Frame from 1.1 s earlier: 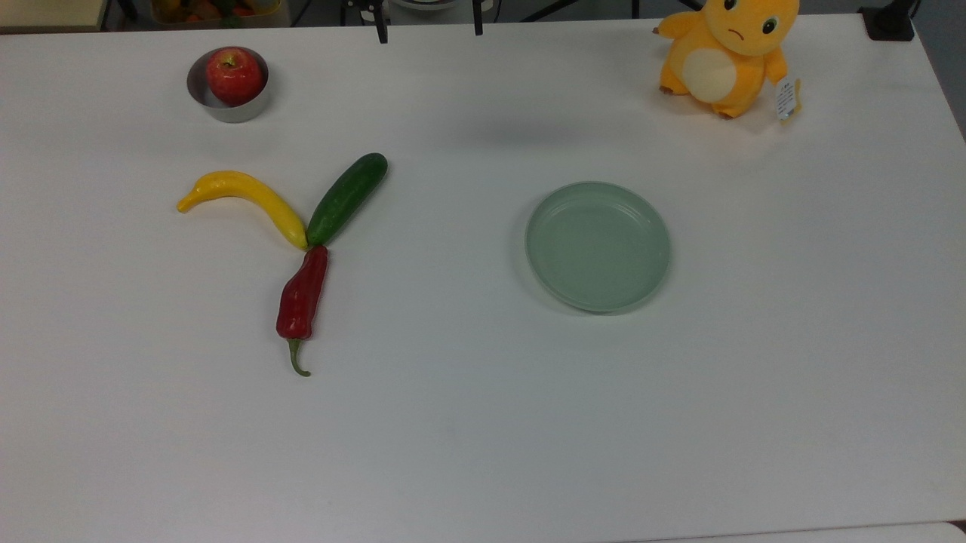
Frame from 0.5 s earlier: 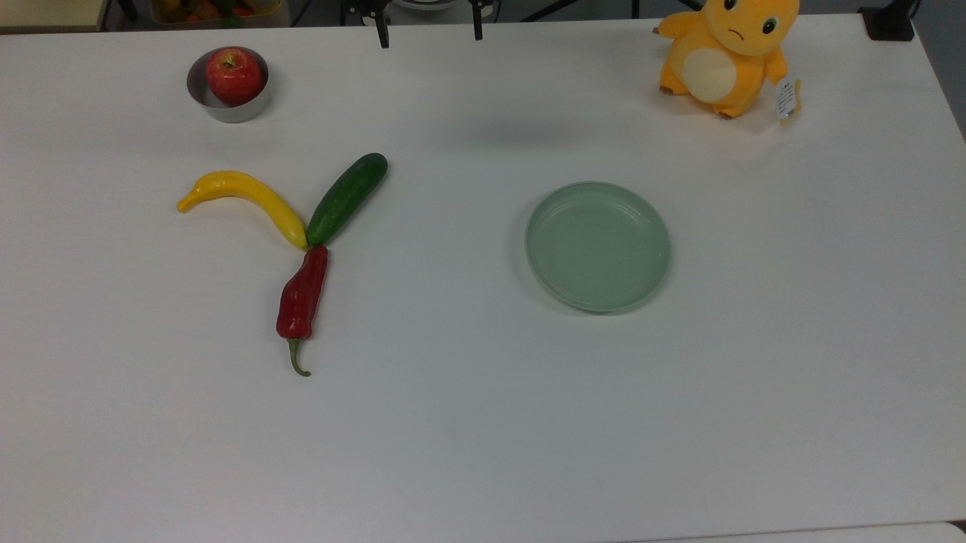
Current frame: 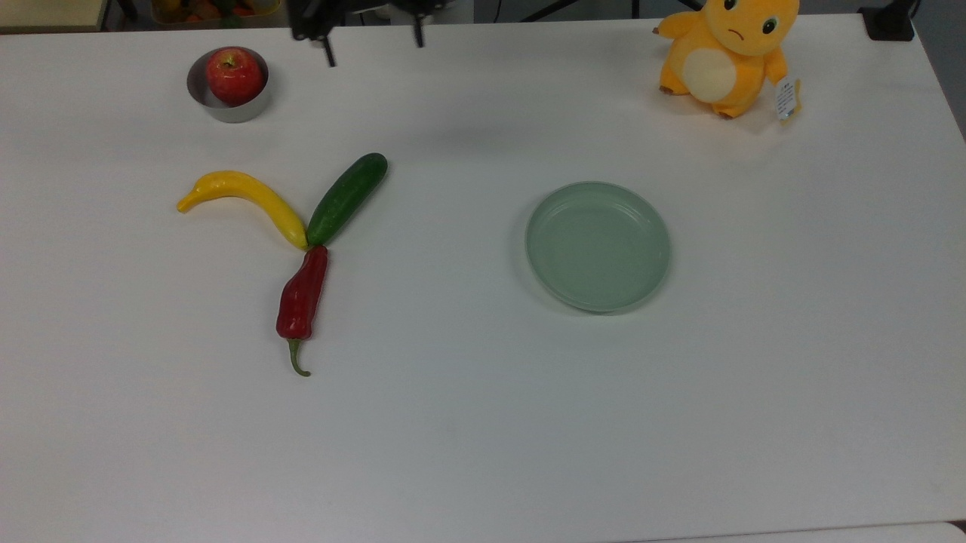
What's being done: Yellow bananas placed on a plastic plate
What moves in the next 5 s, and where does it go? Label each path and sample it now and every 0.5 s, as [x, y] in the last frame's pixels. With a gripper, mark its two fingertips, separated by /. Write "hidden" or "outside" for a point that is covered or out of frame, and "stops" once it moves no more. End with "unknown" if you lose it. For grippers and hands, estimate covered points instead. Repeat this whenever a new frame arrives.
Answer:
yellow banana: [251, 198] [251, 198] [251, 198] [251, 198] [251, 198] [251, 198] [249, 199] [241, 200] [236, 188] [226, 119] [320, 57]
gripper: [331, 65]/[413, 50] [250, 84]/[320, 51] [222, 137]/[286, 106] [220, 185]/[280, 157] [224, 211]/[281, 182] [228, 217]/[282, 189] [241, 213]/[269, 198] [246, 211]/[263, 202] [242, 201]/[259, 192] [226, 133]/[246, 124] [331, 69]/[354, 62]

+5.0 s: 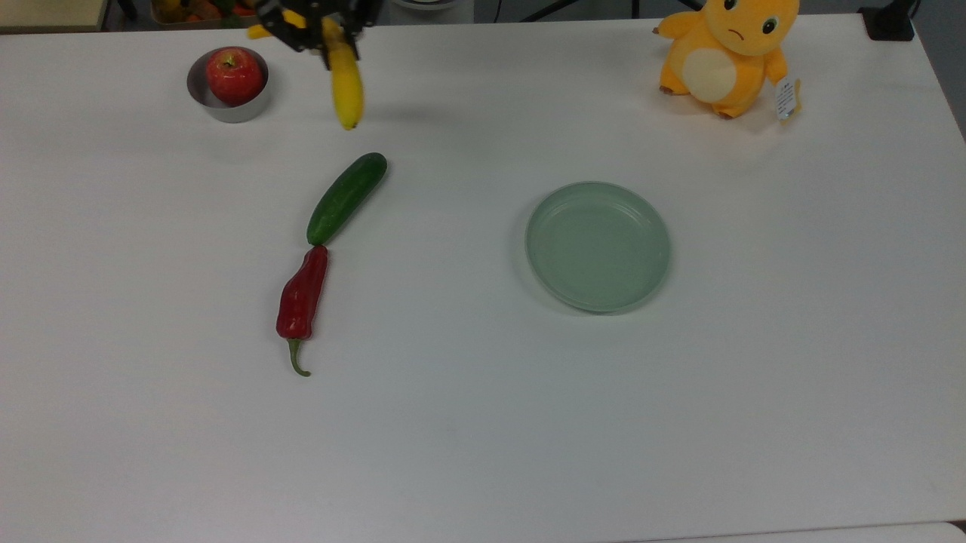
yellow banana: [321, 56] [434, 88] [541, 147] [576, 208] [582, 223] [589, 232] stops
gripper: [332, 69]/[355, 62] [464, 82]/[488, 76] [557, 165]/[579, 161] [584, 229]/[605, 226] [592, 247]/[613, 244] [576, 247]/[630, 238] [571, 212]/[641, 200] [501, 81]/[582, 73] outside [370, 5]/[453, 11] [344, 41]/[429, 41]

